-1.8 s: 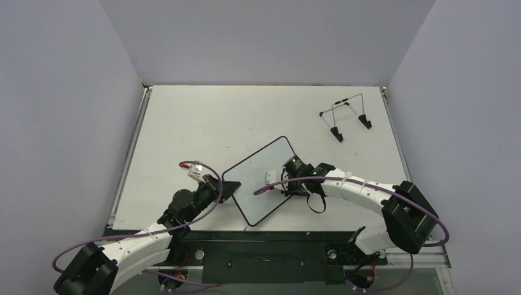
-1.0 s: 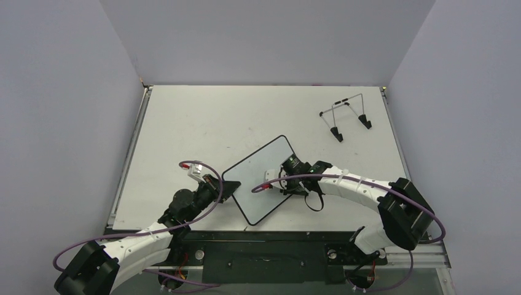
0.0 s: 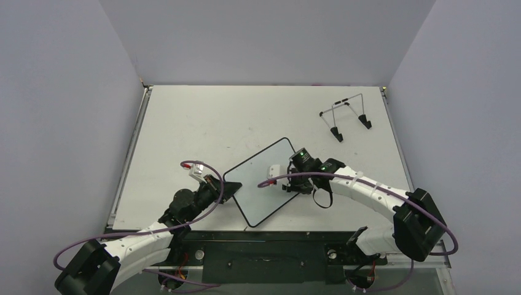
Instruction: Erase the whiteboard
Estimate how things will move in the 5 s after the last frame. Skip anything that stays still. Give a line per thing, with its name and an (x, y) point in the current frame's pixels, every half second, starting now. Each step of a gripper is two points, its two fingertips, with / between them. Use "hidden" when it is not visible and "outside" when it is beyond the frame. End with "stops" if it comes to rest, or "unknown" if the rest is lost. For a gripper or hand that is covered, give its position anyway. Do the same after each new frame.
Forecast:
black-framed whiteboard: (267, 181) (267, 181) (267, 180) (266, 180) (266, 179) (265, 178) (264, 177) (263, 173) (263, 174) (266, 175) (278, 167)
blue bone-shaped eraser: (290, 186) hidden hidden hidden (289, 169) (286, 161) (289, 156) (325, 171) (349, 184) (348, 190) (348, 191)
robot's left gripper: (240, 183)/(241, 183) (240, 182)/(241, 182) (240, 183)/(241, 183) (240, 182)/(241, 182) (238, 179)/(239, 179) (238, 179)/(238, 179) (238, 180)/(239, 179) (234, 176)/(235, 176) (235, 178)/(235, 178) (238, 178)/(238, 179) (250, 171)/(251, 172)
robot's right gripper: (297, 189)/(298, 184) (307, 181)/(308, 177) (306, 170)/(308, 166) (299, 172)/(301, 168) (279, 184)/(281, 180) (251, 168)/(254, 165) (282, 165)/(285, 162) (309, 170)/(311, 167) (349, 186)/(354, 182) (349, 196)/(358, 187) (348, 171)/(364, 158)

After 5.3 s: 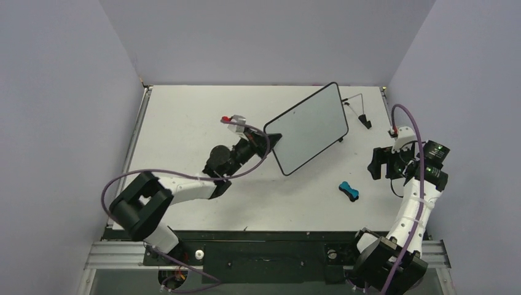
black-framed whiteboard: (309, 128) (334, 114) (357, 101) (354, 101) (351, 104) (348, 105) stops
robot's left gripper: (279, 133)/(280, 133) (322, 98)/(323, 99) (331, 102)/(332, 102) (331, 98)/(331, 99) (327, 103)/(328, 104) (326, 103)/(327, 103) (322, 101)/(325, 103) (311, 108)/(318, 111) (263, 112)/(271, 116) (191, 116)/(209, 119) (181, 152)/(203, 153)
robot's right gripper: (369, 167)/(390, 163) (376, 168)/(398, 166) (375, 171)/(396, 170) (374, 171)/(396, 170) (374, 171)/(396, 170) (374, 172)/(396, 170) (374, 172)/(396, 170) (374, 172)/(396, 170) (368, 172)/(391, 166) (361, 160)/(386, 152) (361, 158)/(386, 153)

